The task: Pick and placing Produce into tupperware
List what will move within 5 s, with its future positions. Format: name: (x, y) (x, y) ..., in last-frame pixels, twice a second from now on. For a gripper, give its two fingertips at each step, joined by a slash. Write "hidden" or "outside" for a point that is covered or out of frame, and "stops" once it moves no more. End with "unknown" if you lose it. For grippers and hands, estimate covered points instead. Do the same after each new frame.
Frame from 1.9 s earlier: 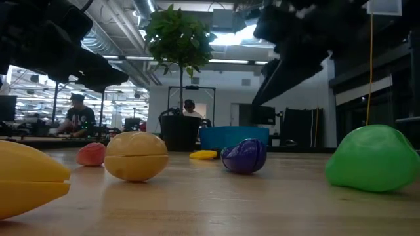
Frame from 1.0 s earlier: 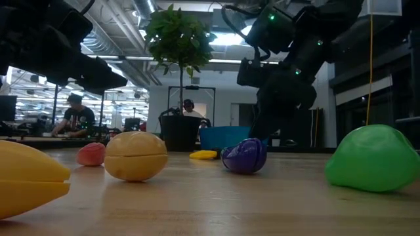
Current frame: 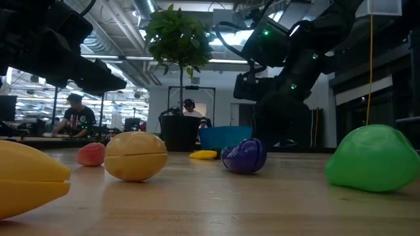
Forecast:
small red toy strawberry: hidden hidden (265, 106) (280, 90) (295, 67) (295, 63) (283, 67) (273, 75) (274, 85) (255, 100) (246, 112)
robot's left gripper: (124, 86)/(103, 75) (124, 86)/(103, 75) (125, 83)/(104, 72) (126, 83)/(106, 71) (128, 83)/(111, 72) (128, 83)/(111, 72) (133, 85)/(123, 77) (135, 86)/(128, 79) (137, 87)/(131, 81) (138, 89)/(135, 84) (137, 94)/(133, 90)
robot's right gripper: (249, 165)/(248, 164) (250, 147)/(249, 147) (262, 104)/(260, 106) (273, 88)/(271, 93) (293, 61)/(285, 67) (291, 57)/(284, 63) (276, 62)/(272, 67) (265, 74)/(266, 77) (266, 86)/(267, 88) (250, 99)/(251, 102) (238, 113)/(239, 115)

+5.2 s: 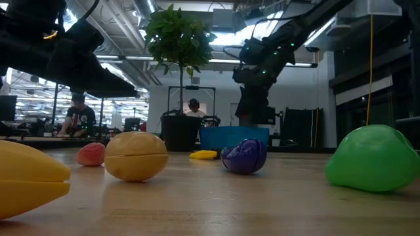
robot's right gripper: (236, 115)/(238, 117) (238, 134)/(241, 135) (239, 136)/(243, 138) (235, 124)/(240, 127) (240, 120)/(244, 123) (262, 96)/(263, 103) (288, 83)/(283, 94) (285, 86)/(282, 96) (283, 87)/(282, 102) (283, 64)/(277, 84) (313, 62)/(314, 84)

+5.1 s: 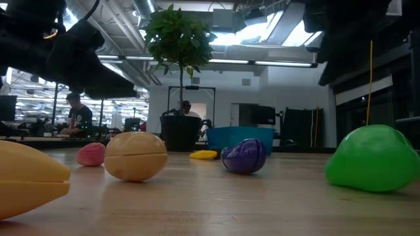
robot's left gripper: (136, 94)/(133, 88) (136, 96)/(132, 90) (134, 101)/(130, 97) (133, 102)/(129, 98) (131, 107)/(127, 104) stops
robot's right gripper: (321, 63)/(323, 86) (344, 64)/(353, 87) (371, 82)/(381, 107) (362, 91)/(375, 115) (358, 113)/(372, 132) (366, 146)/(380, 158) (371, 171)/(384, 175) (375, 184)/(385, 184) (375, 183)/(380, 183) (376, 183)/(378, 182) (371, 180)/(373, 181)

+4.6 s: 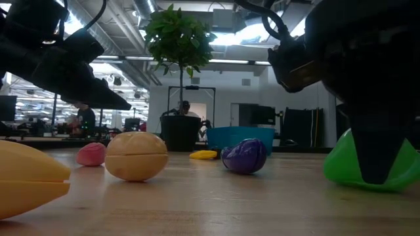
green toy pear: (373, 159) (365, 157) (338, 147) (334, 87) (311, 43) (315, 59) (315, 67) (313, 69) (311, 72) (294, 79) (272, 88)
robot's left gripper: (130, 108)/(124, 104) (130, 108)/(124, 104) (130, 109)/(123, 106) (129, 109)/(123, 106) (129, 109)/(123, 106) (129, 110)/(123, 107) (129, 110)/(124, 104) (130, 110)/(125, 104) (130, 108)/(129, 104) (131, 107)/(131, 104) (133, 109)/(136, 106)
robot's right gripper: (373, 182)/(376, 182) (366, 180)/(367, 180) (339, 167)/(341, 169) (341, 105)/(338, 104) (307, 55)/(311, 62) (305, 63)/(307, 72) (311, 76)/(310, 84) (312, 65)/(308, 74) (298, 70)/(300, 79) (289, 80)/(293, 87) (264, 97)/(270, 101)

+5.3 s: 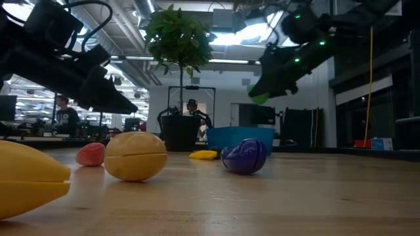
green toy pear: (259, 94) (245, 103) (241, 109) (240, 115) (238, 121) (238, 130) hidden hidden hidden hidden hidden
robot's left gripper: (132, 112)/(137, 111) (128, 119)/(132, 119) (127, 120)/(131, 120) (128, 121)/(131, 121) (128, 121)/(131, 121) (128, 121)/(131, 121) (128, 121)/(131, 121) (128, 120)/(131, 121) (130, 107)/(130, 107) (132, 97)/(132, 94) (132, 97)/(132, 94)
robot's right gripper: (249, 97)/(255, 100) (239, 108)/(244, 110) (236, 111)/(240, 115) (235, 124)/(238, 129) (235, 125)/(238, 130) (236, 134)/(238, 138) (235, 134)/(238, 140) (235, 109)/(238, 117) (251, 96)/(252, 108) (282, 66)/(276, 81) (287, 70)/(281, 86)

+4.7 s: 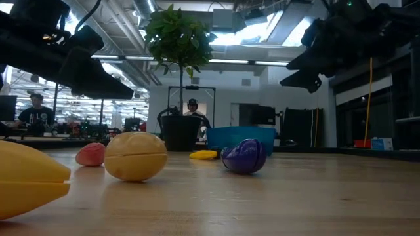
robot's left gripper: (132, 97)/(132, 94) (132, 97)/(132, 94) (132, 99)/(131, 95) (151, 96)/(146, 94) (176, 114)/(174, 114) (191, 131)/(182, 135) (197, 137)/(189, 139) (203, 132)/(195, 134) (206, 130)/(199, 130) (204, 157)/(197, 160) (199, 166)/(194, 169)
robot's right gripper: (287, 69)/(280, 84) (287, 70)/(281, 86) (285, 66)/(278, 80) (284, 62)/(277, 78) (286, 66)/(279, 80) (296, 64)/(287, 77) (308, 58)/(298, 70) (308, 57)/(299, 69) (309, 63)/(300, 75) stops

